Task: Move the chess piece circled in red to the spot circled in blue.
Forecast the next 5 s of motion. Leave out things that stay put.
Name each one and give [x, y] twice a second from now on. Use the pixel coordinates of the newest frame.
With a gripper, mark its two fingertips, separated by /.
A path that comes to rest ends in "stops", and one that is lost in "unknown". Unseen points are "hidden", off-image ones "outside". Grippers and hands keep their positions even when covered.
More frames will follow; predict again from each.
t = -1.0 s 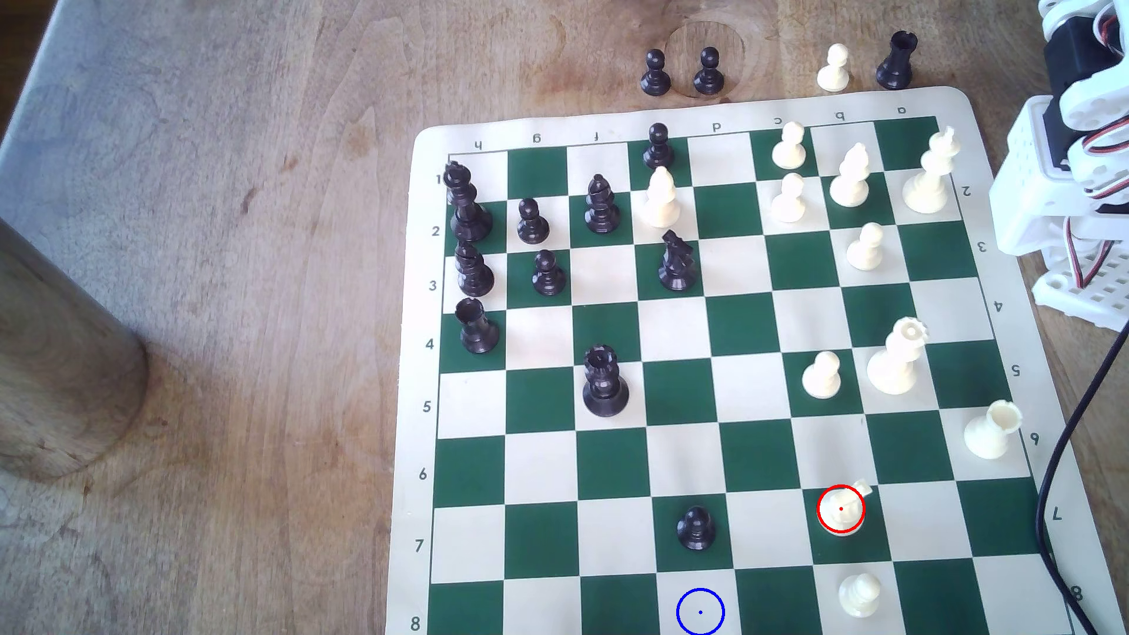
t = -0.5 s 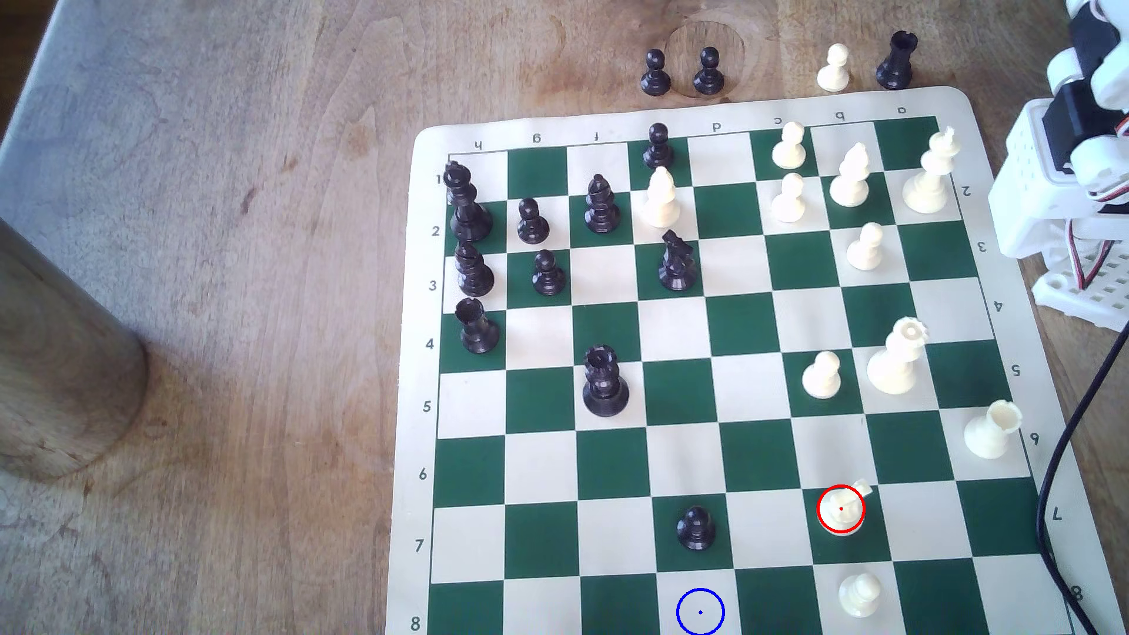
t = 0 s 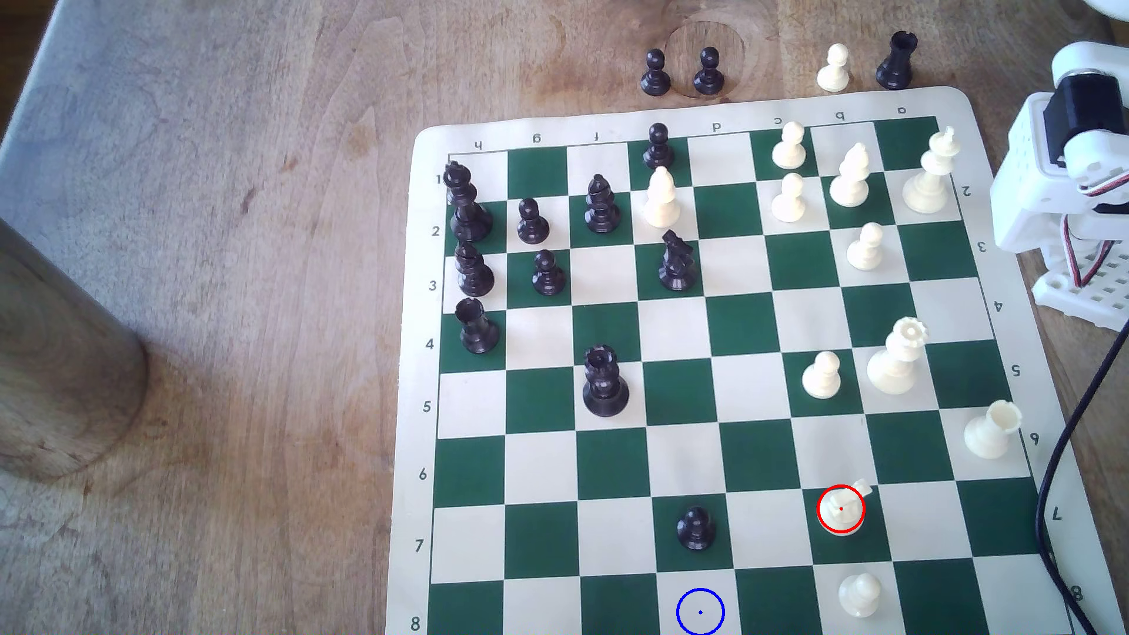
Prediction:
white pawn: [841, 510] [841, 510] [841, 510] [841, 510] [841, 510] [841, 510] [840, 508] [838, 504] [774, 566] [699, 623] [686, 603]
gripper: outside [797, 45]/[797, 46] [901, 332]/[924, 352] [918, 409]/[941, 427] [881, 456]/[902, 479] [860, 489]/[884, 517] [820, 505]/[831, 519] [821, 495]/[825, 501] [760, 551]/[765, 558] [692, 609]/[697, 616] [670, 597]/[673, 604]

